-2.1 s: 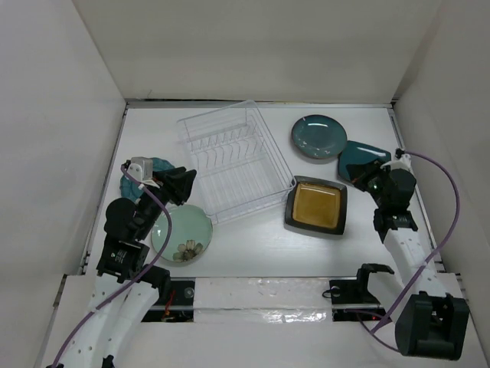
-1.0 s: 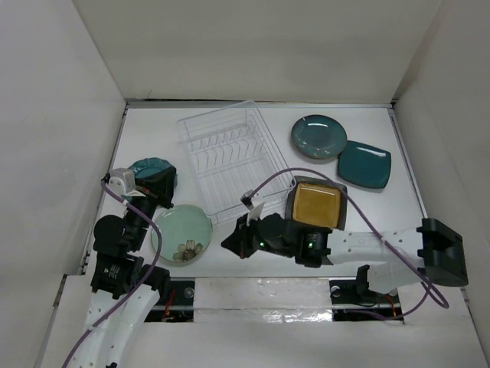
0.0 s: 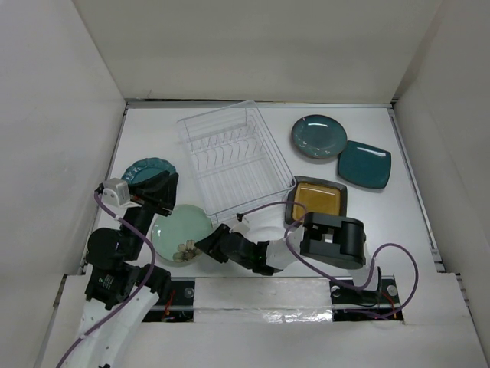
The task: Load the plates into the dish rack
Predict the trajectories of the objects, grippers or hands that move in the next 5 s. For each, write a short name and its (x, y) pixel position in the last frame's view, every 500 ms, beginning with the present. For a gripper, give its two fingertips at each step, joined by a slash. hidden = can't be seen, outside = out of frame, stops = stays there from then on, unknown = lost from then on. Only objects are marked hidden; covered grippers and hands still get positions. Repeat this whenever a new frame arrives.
pale green flower plate: (181, 233) (181, 232) (185, 243) (184, 240) (190, 205) (231, 152) (268, 114) (266, 107) (258, 118) (253, 126) (256, 129)
robot's left gripper: (168, 170)/(176, 172) (166, 171)/(174, 172) (165, 170)/(173, 172) (163, 169)/(172, 170) (155, 166)/(165, 167) (152, 167)/(163, 168) (159, 167)/(170, 169) (161, 168)/(171, 169) (161, 168)/(172, 169) (164, 167)/(172, 168) (177, 164)/(178, 164)
robot's right gripper: (197, 242)/(203, 246) (201, 242)/(201, 243) (208, 256)/(209, 256) (205, 245)/(206, 245) (205, 218)/(206, 217) (268, 137)/(268, 138) (281, 118)/(282, 118) (283, 104)/(284, 104) (274, 111)/(275, 111) (263, 119)/(264, 119) (255, 117)/(269, 114)

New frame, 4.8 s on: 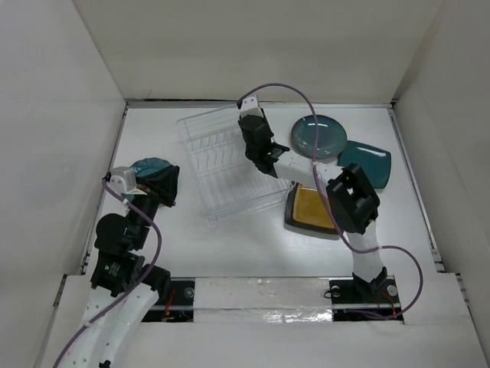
teal scalloped plate: (149, 182) (149, 182) (149, 182) (149, 182) (149, 182) (149, 180) (151, 181) (151, 182) (140, 147) (173, 143) (200, 162)
robot's left gripper: (173, 165)/(177, 165) (184, 162)/(187, 161) (156, 166)/(158, 163) (144, 212)/(148, 194) (149, 211)/(150, 199) (147, 204)/(147, 194) (147, 199)/(147, 197) (140, 198)/(140, 195) (128, 167)/(129, 164) (147, 154)/(149, 152) (172, 153)/(173, 153)
robot's right gripper: (258, 121)/(265, 119) (258, 119)/(273, 118) (272, 160)/(276, 159) (281, 164)/(290, 160) (285, 167)/(294, 163) (289, 166)/(298, 162) (291, 164)/(299, 161) (284, 168)/(297, 162) (256, 174)/(270, 166) (229, 157)/(245, 146) (225, 152)/(241, 144)

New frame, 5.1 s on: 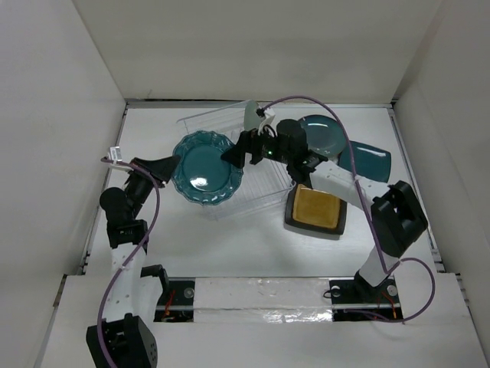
teal scalloped plate: (207, 168) (207, 172) (229, 159) (247, 124) (247, 121) (247, 116) (249, 112) (250, 115) (247, 129) (248, 130) (251, 130)
robot's left gripper: (176, 155)/(177, 154) (177, 156)/(178, 156) (161, 145)/(175, 140) (204, 158)/(211, 163) (211, 162)/(215, 167) stops
robot's right gripper: (222, 156)/(236, 148) (224, 159)/(225, 159) (247, 149)/(248, 149) (265, 118)/(267, 117) (265, 113)/(267, 113) (261, 107)/(263, 107) (263, 105)/(265, 104) (263, 107)/(265, 107) (257, 121)/(259, 121) (252, 122)/(258, 121) (250, 113)/(265, 112)

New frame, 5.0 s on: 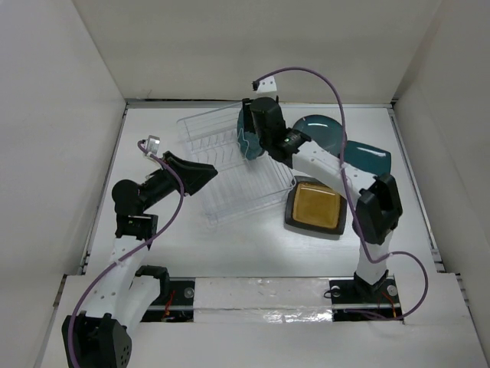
teal square plate: (364, 164) (364, 164) (364, 164) (364, 164) (364, 164) (363, 164) (357, 164) (357, 171) (354, 162) (332, 128) (271, 99)
robot's left gripper: (213, 166)/(216, 170) (214, 170)/(215, 171) (220, 173)/(220, 174) (232, 188)/(233, 190) (233, 196)/(235, 198) (230, 195)/(231, 197) (228, 194)/(229, 196) (230, 192)/(231, 194) (232, 190)/(233, 192) (228, 187)/(230, 189) (225, 185)/(227, 186)
robot's right gripper: (250, 113)/(265, 112) (337, 139)/(337, 139) (387, 160)/(393, 171) (393, 161)/(400, 175) (386, 159)/(392, 167) (388, 165)/(390, 167) (380, 170)/(380, 170) (381, 175)/(381, 175) (381, 167)/(381, 167) (365, 129)/(365, 129) (289, 89)/(289, 89)

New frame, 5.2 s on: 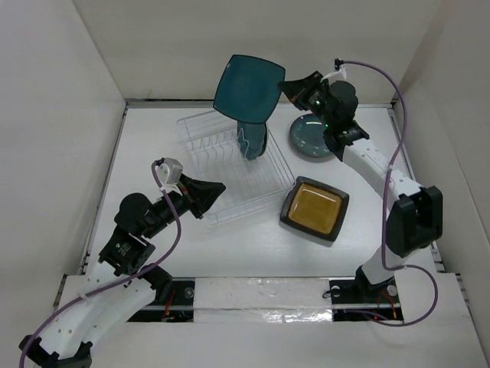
teal square plate: (249, 89) (240, 94) (238, 101) (238, 107) (237, 112) (232, 116) (232, 125) (233, 136) stops
robot's right gripper: (281, 82)/(281, 82) (265, 85)/(265, 85) (254, 89)/(254, 89) (255, 95)/(255, 95) (254, 100)/(254, 100) (248, 107)/(248, 107) (240, 127)/(242, 127) (242, 144)/(250, 143) (246, 115)/(262, 114) (229, 116)/(248, 109) (237, 125)/(248, 121)

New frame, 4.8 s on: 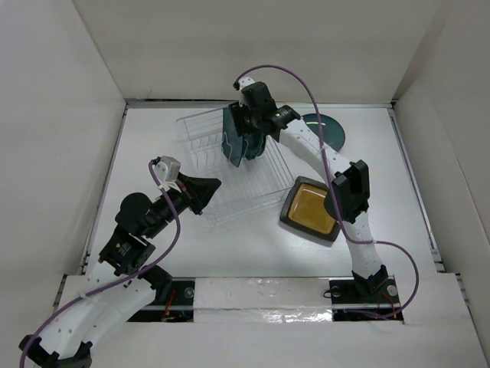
teal square plate: (233, 137) (234, 136) (232, 136) (235, 136) (232, 121) (230, 125) (229, 126) (228, 129) stops
robot's right gripper: (237, 128)/(249, 123) (239, 127)/(243, 126) (239, 126)/(239, 126) (243, 129)/(243, 129) (243, 117)/(243, 117) (241, 123)/(241, 122) (242, 124)/(242, 124) (242, 125)/(244, 125) (244, 134)/(250, 133) (272, 120)/(272, 120) (322, 132)/(332, 137)

